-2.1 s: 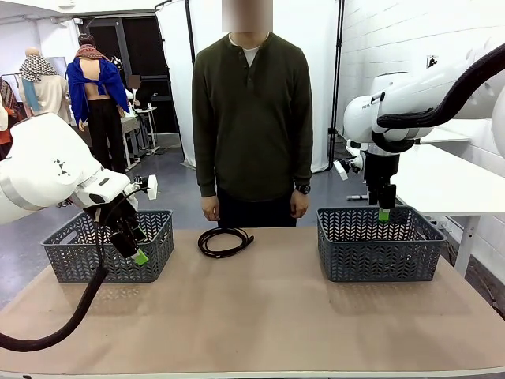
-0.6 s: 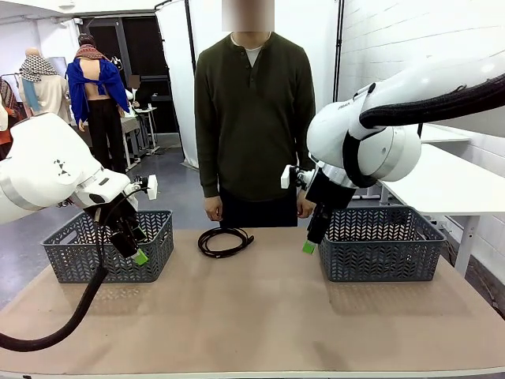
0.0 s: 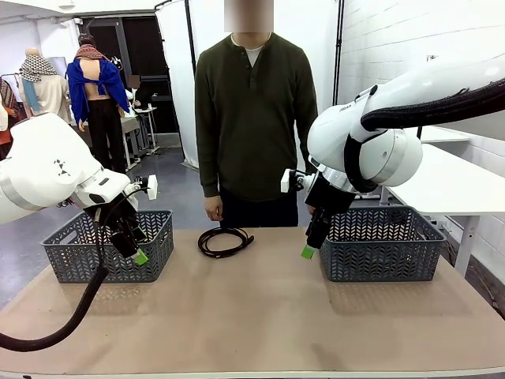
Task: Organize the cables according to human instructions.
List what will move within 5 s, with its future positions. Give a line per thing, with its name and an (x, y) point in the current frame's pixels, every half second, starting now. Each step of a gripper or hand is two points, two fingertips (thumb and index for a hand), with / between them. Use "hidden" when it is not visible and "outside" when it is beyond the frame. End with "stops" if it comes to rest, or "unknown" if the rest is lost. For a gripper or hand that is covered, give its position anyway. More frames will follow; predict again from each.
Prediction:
hand on the left: (220, 218)/(216, 220) (226, 216)/(222, 217) (231, 213)/(227, 215) (235, 211)/(231, 213) (231, 214)/(227, 217) (226, 217)/(222, 219) (223, 218)/(218, 220) stops
hand on the right: (311, 213)/(318, 216) (341, 205)/(353, 210) (354, 202)/(367, 207) (354, 202)/(368, 208) (352, 202)/(367, 207) stops
robot's right gripper: (309, 238)/(304, 257) (309, 238)/(304, 257) (309, 238)/(304, 257) (309, 238)/(304, 257) (305, 234)/(302, 254) (283, 227)/(287, 244) (264, 222)/(274, 236) (261, 222)/(271, 236) (261, 222)/(271, 236) (254, 219)/(264, 233) (243, 224)/(254, 238)

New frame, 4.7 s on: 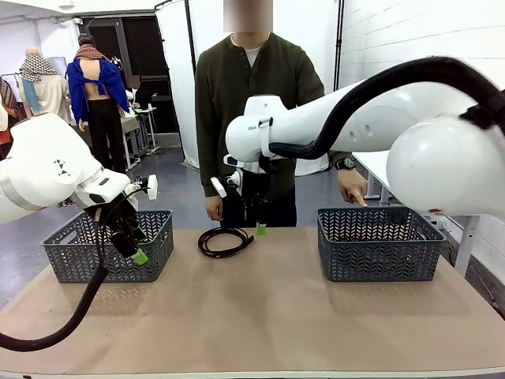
coiled black cable: (225, 242) (225, 242) (225, 242) (225, 242) (225, 242) (225, 242) (225, 242) (225, 243) (226, 244) (230, 245) (235, 245)
robot's right gripper: (249, 219)/(259, 234) (240, 228)/(252, 242) (238, 235)/(249, 249) (238, 235)/(249, 249) (236, 236)/(247, 251) (237, 239)/(248, 254) (239, 244)/(250, 259) (238, 246)/(249, 262) (239, 248)/(249, 263) (241, 251)/(253, 264) (246, 256)/(252, 263)

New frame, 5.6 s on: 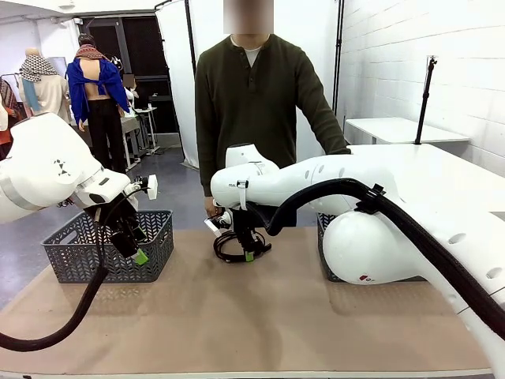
coiled black cable: (241, 246) (245, 223) (256, 216) (269, 198) (286, 197) (300, 196) (312, 194) (323, 193) (336, 195) (353, 202) (364, 208)
hand on the right: outside outside (348, 200)/(365, 206) (346, 201)/(365, 206) (347, 200)/(366, 206) (340, 201)/(357, 207) (323, 206)/(335, 210) (305, 210)/(312, 213) (295, 213)/(299, 216) stops
robot's right gripper: (247, 258)/(249, 260) (249, 238)/(250, 240) (262, 229)/(264, 230) (273, 210)/(273, 211) (293, 208)/(293, 210) (294, 211)/(294, 213) (294, 210)/(294, 212) (317, 204)/(317, 206) (342, 209)/(342, 210) (361, 217)/(362, 219) (366, 224)/(368, 226)

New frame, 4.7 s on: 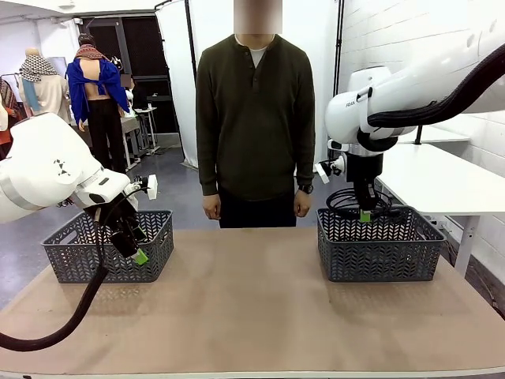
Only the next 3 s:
coiled black cable: (360, 205) (367, 211) (370, 220) (369, 232) (368, 235) stops
robot's right gripper: (363, 220)/(365, 222) (370, 227)/(371, 229) (375, 229)/(376, 231) (373, 228)/(376, 233) (370, 218)/(377, 231) (370, 214)/(377, 229) (370, 214)/(377, 229)

